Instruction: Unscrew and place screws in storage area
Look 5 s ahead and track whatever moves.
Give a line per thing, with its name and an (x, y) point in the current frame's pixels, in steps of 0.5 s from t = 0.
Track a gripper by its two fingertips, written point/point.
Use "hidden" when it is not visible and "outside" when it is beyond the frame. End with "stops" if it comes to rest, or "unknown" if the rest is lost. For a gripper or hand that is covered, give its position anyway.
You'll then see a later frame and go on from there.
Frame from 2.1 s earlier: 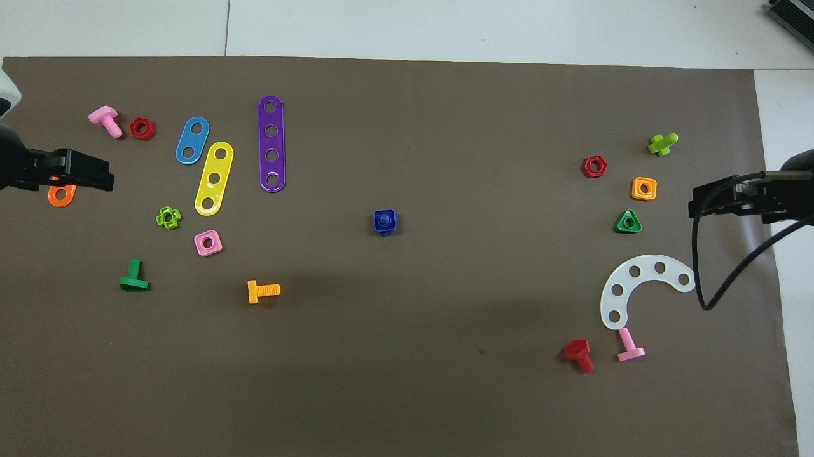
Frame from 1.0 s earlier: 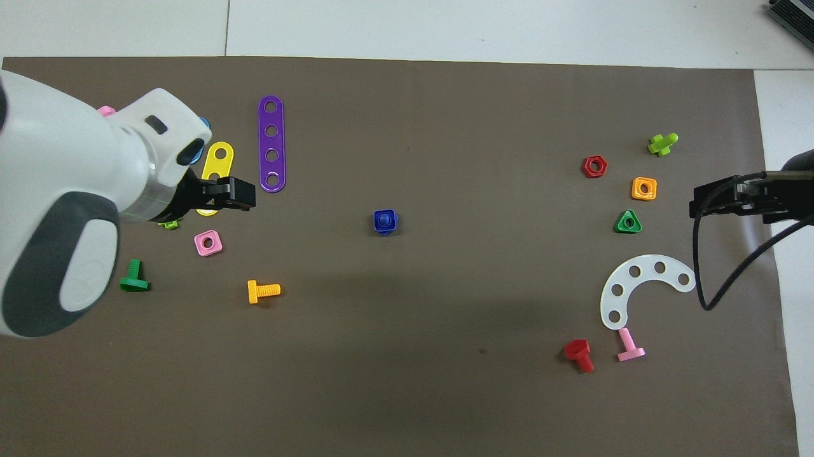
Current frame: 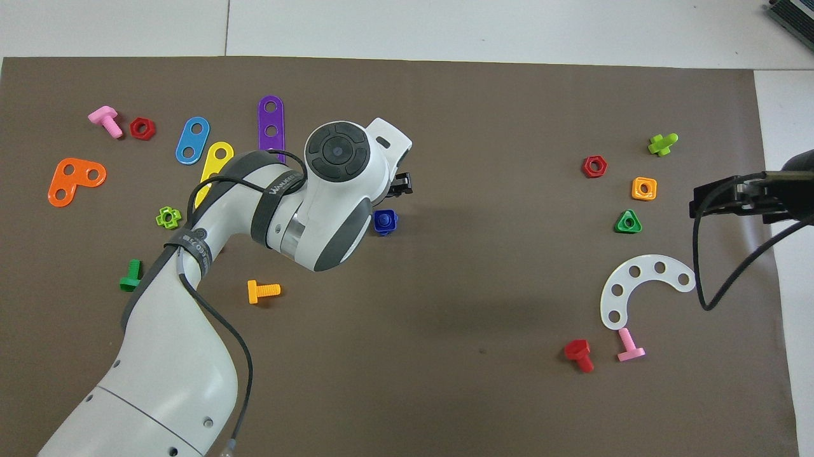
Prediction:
blue square nut: (384, 220) hidden hidden hidden hidden hidden hidden hidden hidden (265, 220) (265, 220)
robot's left gripper: (394, 193)/(352, 199) (397, 210)/(360, 213) (399, 219)/(366, 220) (395, 220)/(369, 221) (392, 220)/(371, 220) (391, 213)/(369, 214) (376, 199)/(352, 200) (296, 185)/(272, 183) (274, 216)/(253, 212) (262, 211)/(223, 201) (207, 188)/(154, 179)
robot's right gripper: (763, 215)/(694, 211) (763, 215)/(694, 211) (763, 215)/(694, 211) (763, 215)/(694, 211) (763, 215)/(694, 211) (768, 216)/(698, 211) (769, 215)/(699, 209) (675, 203)/(608, 197) (490, 203)/(434, 195) (438, 200)/(388, 196) (399, 207)/(353, 207)

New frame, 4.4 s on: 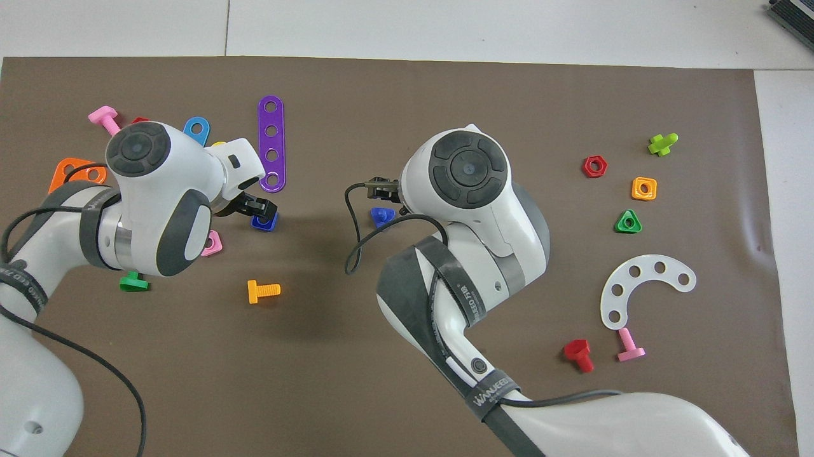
blue triangular-head screw: (382, 218) hidden hidden hidden hidden hidden (528, 198) (590, 222) (585, 224) stops
robot's left gripper: (265, 214)/(230, 205) (217, 189)/(165, 179) (115, 205)/(53, 196) (96, 213)/(27, 215) (98, 226)/(28, 228) (104, 231)/(36, 234) (99, 232)/(31, 235) stops
robot's right gripper: (440, 200)/(389, 195) (401, 206)/(354, 206) (398, 212)/(364, 214) (394, 217)/(374, 218) (388, 216)/(379, 217) (423, 191)/(413, 190) (546, 197)/(536, 196) (599, 221)/(590, 221) (592, 222)/(583, 222) (600, 221)/(581, 223) (634, 199)/(587, 195)

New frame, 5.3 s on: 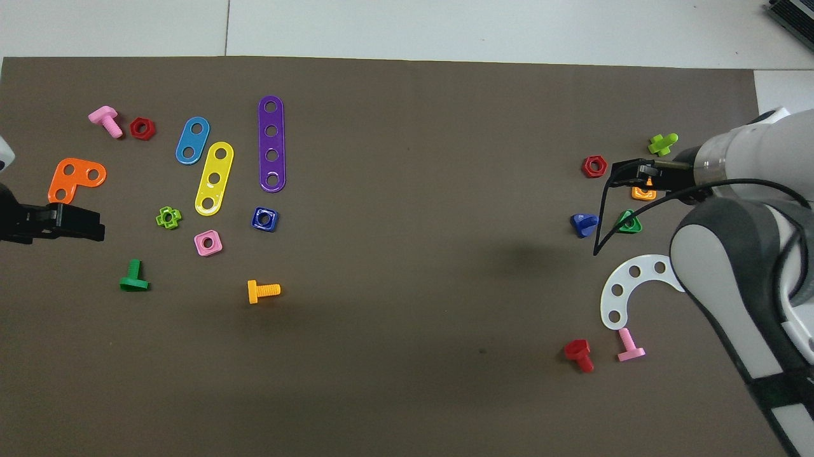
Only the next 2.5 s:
robot's right gripper: (666, 192)/(613, 182) (735, 212)/(670, 200) (756, 219)/(687, 210) (757, 217)/(688, 212) stops

